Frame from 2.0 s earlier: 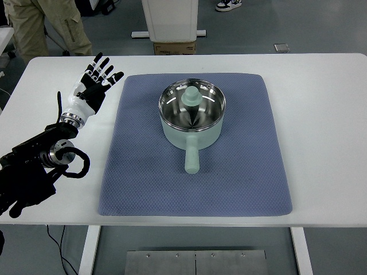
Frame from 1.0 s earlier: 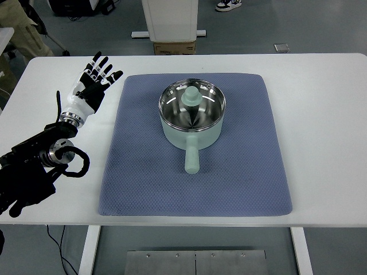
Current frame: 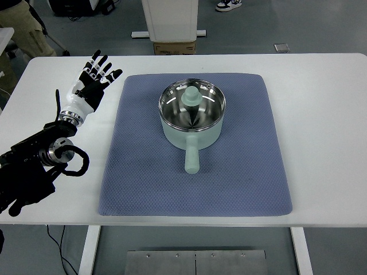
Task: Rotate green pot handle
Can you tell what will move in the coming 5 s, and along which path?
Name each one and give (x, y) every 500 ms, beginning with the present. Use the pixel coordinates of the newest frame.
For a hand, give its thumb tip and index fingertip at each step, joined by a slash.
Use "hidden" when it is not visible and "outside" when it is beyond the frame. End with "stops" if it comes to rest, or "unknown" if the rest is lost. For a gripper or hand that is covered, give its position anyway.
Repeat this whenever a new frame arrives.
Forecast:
black and white robot hand: (121, 71)/(99, 51) (112, 62)/(90, 41) (112, 55)/(91, 29) (120, 55)/(102, 19) (129, 55)/(117, 7) (144, 59)/(139, 1) (149, 68)/(154, 3) (155, 75)/(167, 5) (174, 101)/(197, 26) (192, 130)/(226, 55) (200, 160)/(244, 95)

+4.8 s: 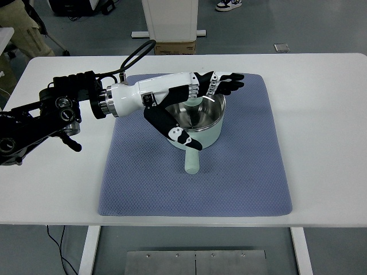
black and white robot hand: (201, 148)/(243, 77) (197, 175)/(247, 119) (193, 184)/(249, 140) (188, 181)/(246, 147) (181, 182)/(243, 158) (176, 188)/(237, 172) (167, 188)/(227, 177) (160, 188)/(219, 181) (154, 185)/(213, 179) (146, 182)/(205, 178) (135, 181)/(194, 179)

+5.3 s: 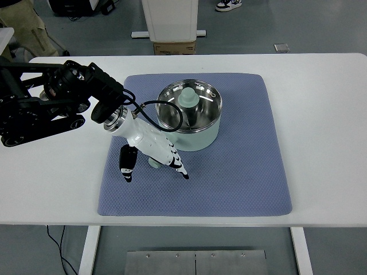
green pot with lid: (186, 119) (183, 118) (182, 117) (181, 116) (180, 115) (178, 113) stops
black and white robot hand: (129, 181)/(188, 178) (117, 177)/(175, 173) (111, 176)/(169, 170) (106, 170)/(164, 162) (99, 166)/(156, 156) (93, 156)/(147, 144) (89, 152)/(143, 139) (93, 159)/(148, 147) (116, 176)/(173, 161) (151, 181)/(209, 156) (180, 165)/(234, 124)

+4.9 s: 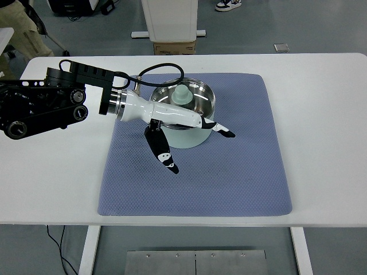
black and white robot hand: (177, 172)/(234, 136) (192, 137)/(234, 83) (186, 91)/(202, 30) (168, 69)/(167, 13) (154, 62)/(143, 15) (141, 60)/(124, 21) (135, 63)/(114, 29) (130, 66)/(107, 37) (122, 70)/(98, 46) (118, 69)/(92, 49) (127, 68)/(103, 50)

